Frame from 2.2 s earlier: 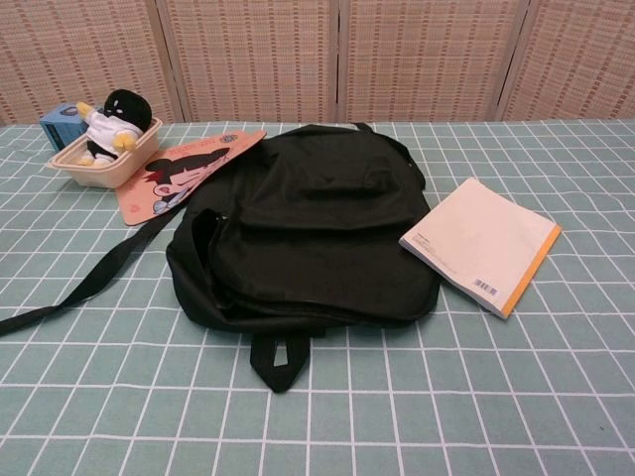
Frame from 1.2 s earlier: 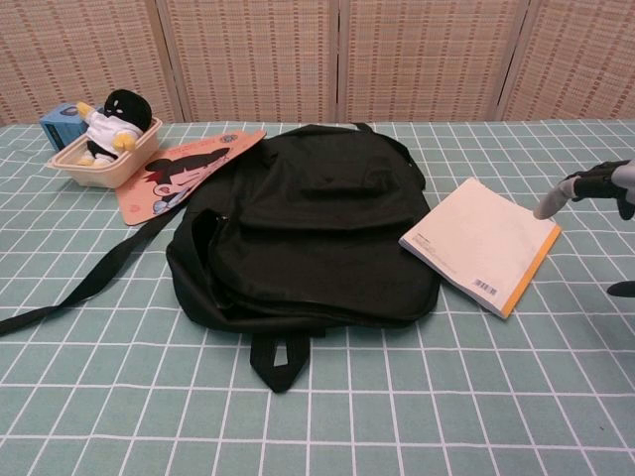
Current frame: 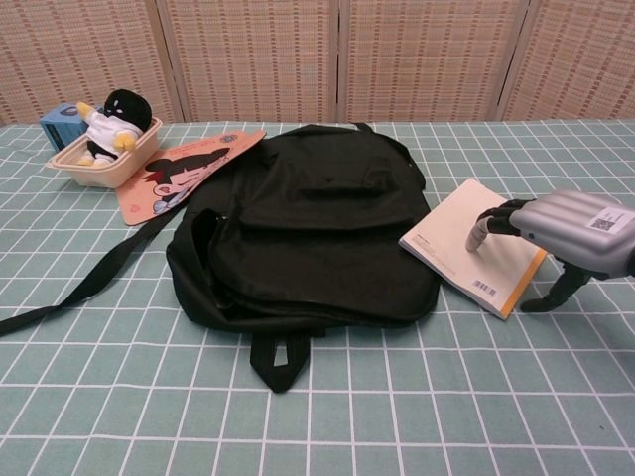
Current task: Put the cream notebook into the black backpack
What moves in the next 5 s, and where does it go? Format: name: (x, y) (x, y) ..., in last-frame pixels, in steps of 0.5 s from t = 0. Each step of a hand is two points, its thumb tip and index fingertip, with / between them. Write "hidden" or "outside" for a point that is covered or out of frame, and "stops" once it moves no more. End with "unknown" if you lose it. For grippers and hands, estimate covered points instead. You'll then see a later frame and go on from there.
cream notebook: (481, 246) (479, 245) (471, 233) (466, 210) (473, 196) (482, 191) (499, 174) (526, 138) (560, 75) (591, 42) (595, 49)
left robot hand: outside outside outside outside outside outside outside outside (44, 157)/(91, 74) (202, 222)/(255, 168) (258, 274)/(297, 228)
right robot hand: (522, 307)/(471, 248) (513, 301)/(466, 243) (498, 283)/(458, 231) (487, 243)/(452, 206) (492, 206)/(466, 188) (506, 197)/(504, 189) (528, 183)/(543, 172) (562, 143)/(586, 132) (607, 80)/(633, 61) outside outside

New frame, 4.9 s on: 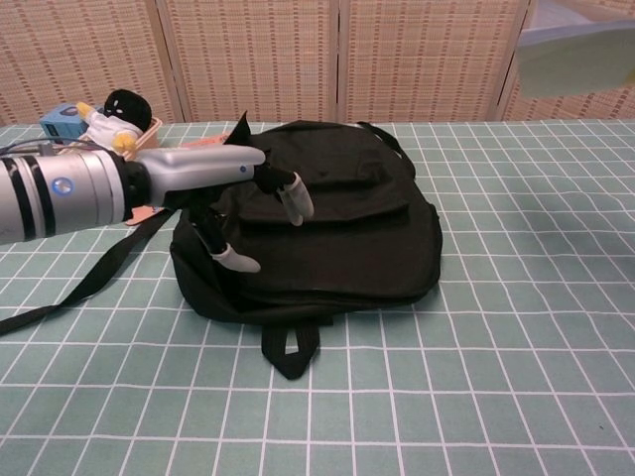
cream notebook: (593, 48) (602, 54) (606, 56) (603, 55) (577, 54) (514, 62) (426, 146) (348, 223) (316, 242) (305, 237) (303, 232)
black backpack: (305, 224) (305, 224) (305, 224) (305, 224) (305, 221) (305, 210) (303, 203) (294, 202) (288, 202) stops
left robot hand: (258, 268)/(298, 222) (263, 296)/(304, 241) (275, 280)/(301, 234) (286, 239)/(289, 216) (280, 192)/(275, 173) (262, 144)/(251, 122) (260, 124)/(245, 103) (251, 111)/(237, 91) (243, 107)/(231, 86) stops
right robot hand: outside outside outside outside outside (617, 72)/(633, 33) (506, 151)/(540, 121) (398, 220)/(427, 202) (354, 244)/(370, 230) (339, 248)/(348, 238) (338, 251)/(309, 214)

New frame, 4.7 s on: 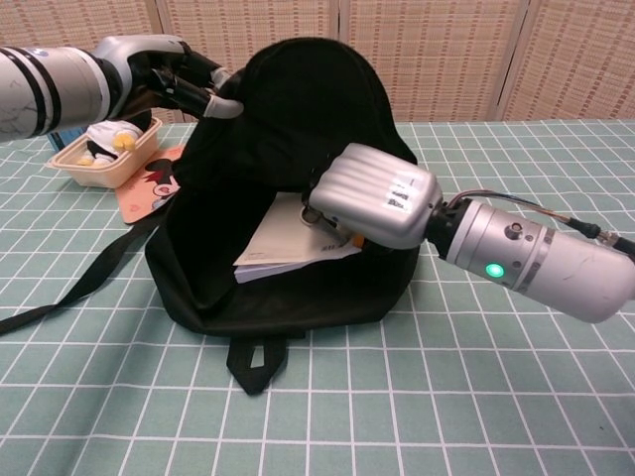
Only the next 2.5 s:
cream notebook: (302, 234) (305, 231) (310, 230) (316, 232) (316, 235) hidden
black backpack: (288, 202) (284, 204) (282, 206) (284, 215) (290, 235) (291, 236)
left robot hand: (241, 108)/(230, 86) (239, 109)/(227, 87) (235, 113)/(223, 90) (224, 123)/(220, 99) (180, 139)/(190, 101) (76, 153)/(93, 99)
right robot hand: (334, 248)/(343, 239) (341, 253)/(286, 197) (355, 257)/(260, 158) (424, 225)/(334, 108) (545, 144)/(475, 49) (600, 149)/(537, 71)

